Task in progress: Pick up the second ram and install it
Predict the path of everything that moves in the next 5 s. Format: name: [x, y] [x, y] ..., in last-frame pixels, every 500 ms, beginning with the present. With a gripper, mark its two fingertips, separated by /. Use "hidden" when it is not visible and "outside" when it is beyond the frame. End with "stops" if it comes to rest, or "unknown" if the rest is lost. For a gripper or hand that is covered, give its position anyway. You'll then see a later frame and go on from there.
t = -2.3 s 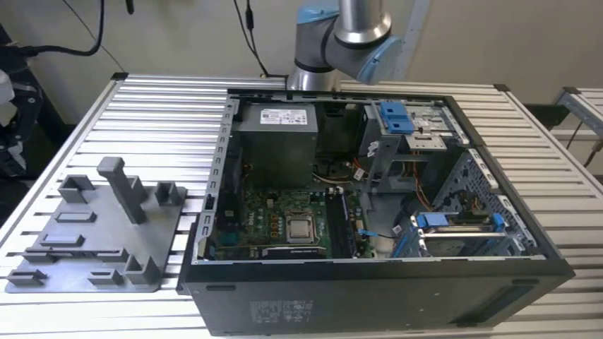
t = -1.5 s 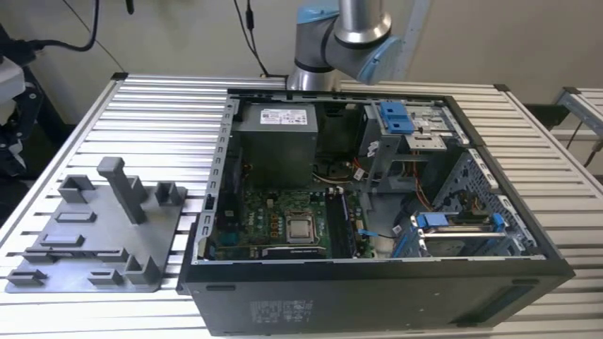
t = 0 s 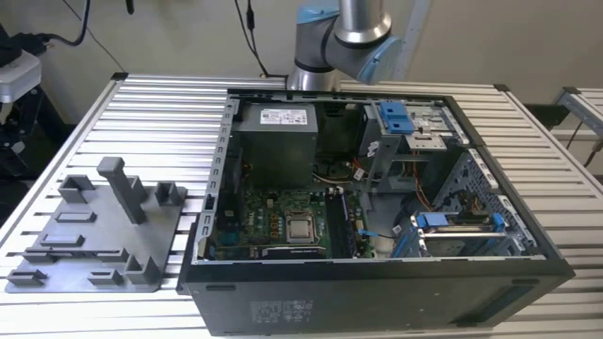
gripper: [20, 171]/[20, 171] [21, 172]/[21, 172] [22, 174]/[21, 174] [26, 175]/[25, 176] [29, 177]/[29, 177] [30, 178]/[29, 178] [30, 179]/[30, 180] [31, 180]/[30, 181] [31, 181]/[30, 181] [31, 180]/[30, 181] [35, 175]/[26, 187]

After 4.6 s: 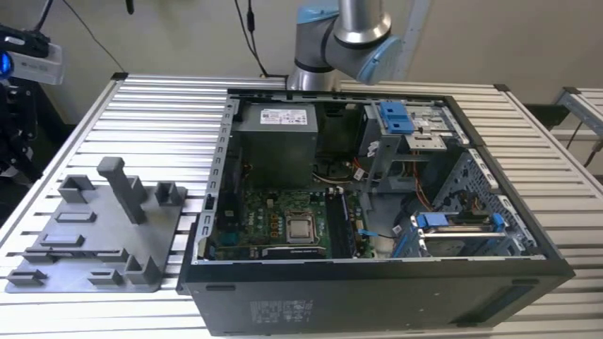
gripper: [31, 180]/[30, 182] [36, 175]/[25, 188] [38, 170]/[22, 191] [40, 173]/[24, 194] [44, 176]/[28, 197] [48, 179]/[33, 200] [49, 181]/[34, 201] [49, 182]/[35, 203] [50, 184]/[36, 205] stops

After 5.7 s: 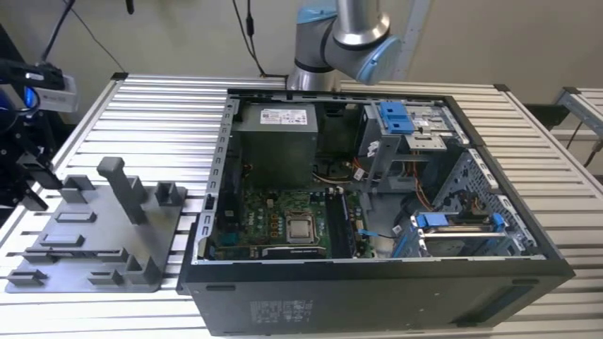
gripper: [54, 190]/[41, 210] [55, 192]/[43, 213] [55, 195]/[44, 215] [57, 198]/[46, 218] [59, 201]/[49, 221] [62, 205]/[52, 224] [65, 208]/[55, 227] [66, 210]/[57, 230] [68, 212]/[59, 232] [70, 215]/[61, 235] [72, 218]/[63, 237]

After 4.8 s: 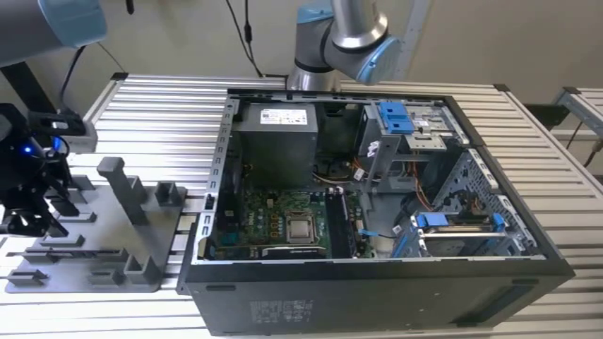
gripper: [71, 216]/[62, 236] [73, 219]/[64, 238] [73, 223]/[64, 242] [74, 227]/[65, 247] [75, 233]/[67, 252] [76, 240]/[67, 260] [78, 244]/[70, 264] stops

